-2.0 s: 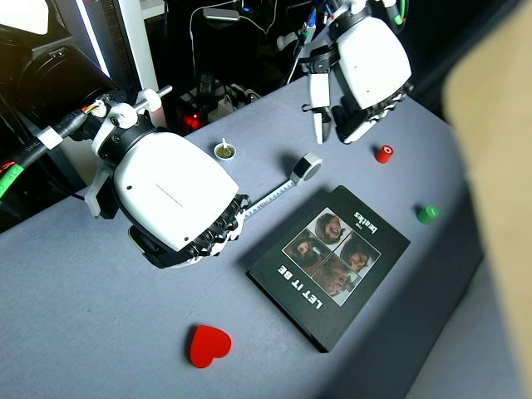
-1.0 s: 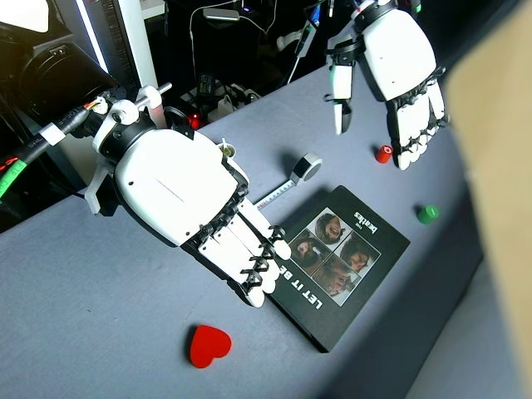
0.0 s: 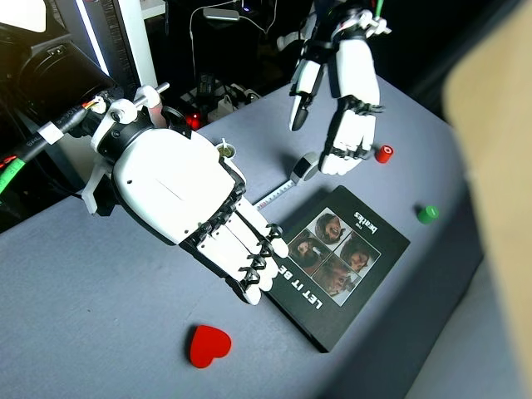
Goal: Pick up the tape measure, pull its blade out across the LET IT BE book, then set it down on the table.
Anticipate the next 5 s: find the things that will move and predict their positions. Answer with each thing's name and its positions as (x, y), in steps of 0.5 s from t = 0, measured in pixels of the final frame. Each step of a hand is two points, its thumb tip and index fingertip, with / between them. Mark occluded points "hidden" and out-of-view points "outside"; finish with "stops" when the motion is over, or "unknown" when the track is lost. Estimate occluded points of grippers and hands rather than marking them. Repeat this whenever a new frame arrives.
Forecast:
grey tape measure: (306, 169) (306, 169) (306, 169) (305, 168) (302, 166) (293, 162) (321, 158) (352, 156) (368, 155) (384, 154) (382, 155)
left robot hand: (243, 190)/(284, 254) (243, 189)/(285, 253) (244, 188)/(286, 251) (244, 188)/(286, 251) (244, 188)/(287, 250) (245, 187)/(288, 250) (260, 174)/(312, 238) (290, 173)/(341, 230) (324, 184)/(364, 229) (357, 195)/(387, 229) (347, 201)/(377, 230)
right robot hand: (294, 128)/(325, 170) (295, 139)/(324, 175) (294, 148)/(320, 183) (297, 152)/(319, 184) (296, 156)/(312, 181) (288, 153)/(300, 175) (314, 147)/(327, 173) (343, 145)/(359, 174) (357, 145)/(375, 174) (372, 145)/(391, 174) (369, 147)/(388, 174)

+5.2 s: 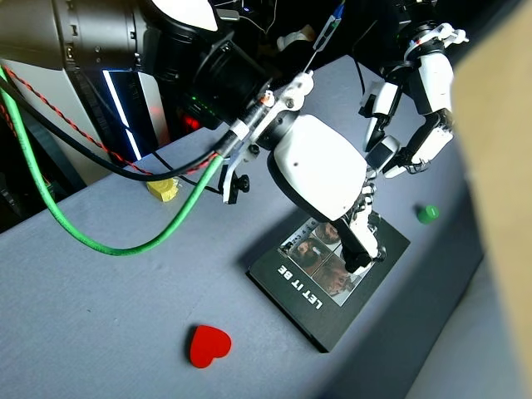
left robot hand: (343, 204)/(372, 231) (332, 204)/(361, 231) (330, 212)/(358, 238) (327, 218)/(355, 243) (326, 219)/(353, 246) (327, 219)/(354, 246) (327, 219)/(352, 245) (324, 222)/(341, 243) (322, 225)/(331, 242) (319, 234)/(326, 249) (315, 248)/(323, 263)

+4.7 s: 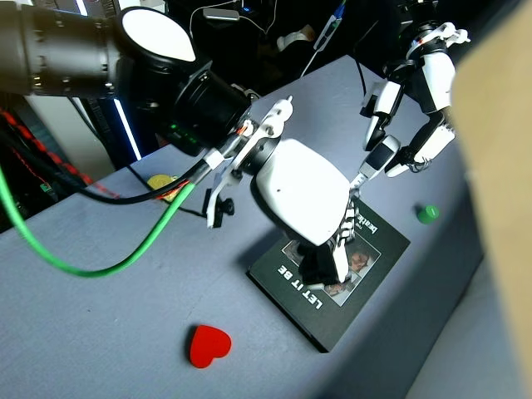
grey tape measure: (380, 156) (380, 156) (381, 156) (382, 157) (382, 158) (382, 158) (381, 159) (381, 159) (381, 158) (383, 160) (387, 166)
left robot hand: (318, 237)/(326, 252) (313, 253)/(322, 268) (306, 270)/(316, 287) (297, 298)/(307, 318) (288, 332)/(298, 355) (284, 350)/(294, 375) (282, 349)/(293, 374) (283, 326)/(312, 371) (291, 279)/(359, 374) (286, 248)/(363, 355) (280, 232)/(351, 338)
right robot hand: (367, 148)/(388, 174) (367, 148)/(388, 175) (367, 148)/(389, 175) (368, 148)/(391, 175) (368, 148)/(392, 175) (368, 148)/(392, 176) (367, 148)/(391, 176) (367, 148)/(391, 176) (369, 149)/(391, 176) (371, 151)/(393, 177) (376, 157)/(397, 182)

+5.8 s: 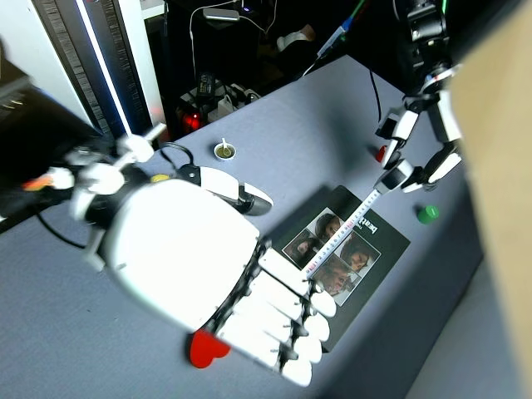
grey tape measure: (394, 176) (401, 179) (394, 178) (393, 178) (392, 179) (390, 180) (389, 176) (371, 158) (330, 144) (317, 152) (321, 165)
left robot hand: (269, 204)/(332, 310) (270, 201)/(335, 301) (270, 202)/(336, 301) (270, 201)/(335, 301) (270, 201)/(335, 301) (269, 201)/(335, 301) (269, 202)/(334, 301) (268, 205)/(334, 301) (267, 202)/(332, 297) stops
right robot hand: (385, 165)/(405, 190) (392, 169)/(411, 192) (385, 168)/(403, 191) (384, 169)/(402, 192) (383, 170)/(401, 193) (381, 170)/(398, 192) (380, 166)/(397, 189) (364, 147)/(382, 171) (324, 133)/(339, 157) (312, 141)/(325, 164) (317, 141)/(347, 176)

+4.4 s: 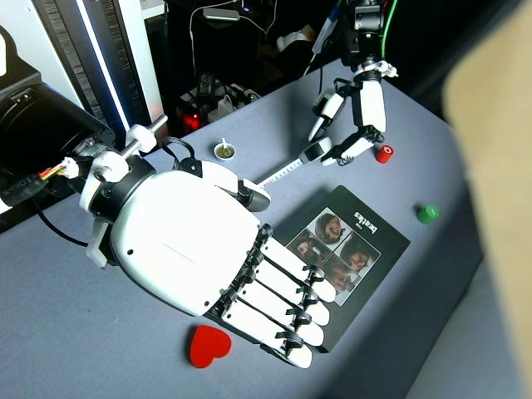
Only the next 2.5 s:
grey tape measure: (316, 150) (320, 162) (323, 175) stops
left robot hand: (267, 202)/(332, 297) (267, 200)/(332, 294) (266, 198)/(332, 291) (265, 183)/(322, 269) (262, 208)/(268, 241) (260, 204)/(266, 233)
right robot hand: (311, 139)/(324, 162) (316, 142)/(342, 173) (322, 140)/(368, 186) (410, 145)/(461, 179) (414, 168)/(457, 175) (319, 164)/(348, 163)

